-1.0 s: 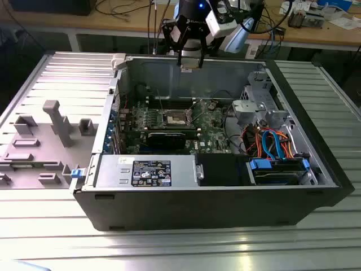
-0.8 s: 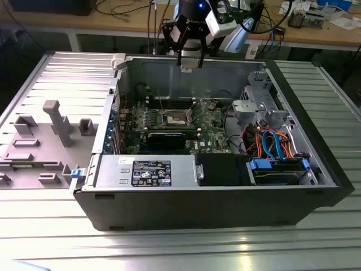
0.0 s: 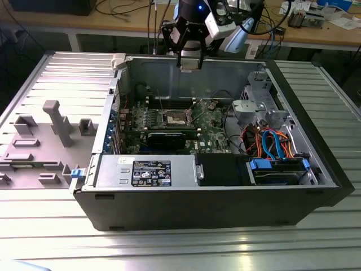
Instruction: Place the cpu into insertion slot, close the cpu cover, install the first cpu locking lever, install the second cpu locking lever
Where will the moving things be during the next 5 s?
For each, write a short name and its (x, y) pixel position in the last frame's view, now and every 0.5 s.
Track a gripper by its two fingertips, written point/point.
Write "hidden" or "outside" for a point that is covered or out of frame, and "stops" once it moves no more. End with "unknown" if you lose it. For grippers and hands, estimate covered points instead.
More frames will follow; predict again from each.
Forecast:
square silver CPU: (190, 64) (189, 65) (189, 66) (189, 67) (189, 68) (188, 69) (188, 70) (188, 70) (188, 70) stops
gripper: (198, 68)/(180, 66) (198, 69)/(180, 67) (197, 71)/(179, 70) (197, 72)/(179, 70) (197, 72)/(179, 71) (197, 72)/(179, 71) (197, 73)/(179, 72) (196, 73)/(179, 72) (196, 74)/(179, 72) (196, 76)/(179, 75) (196, 78)/(179, 76)

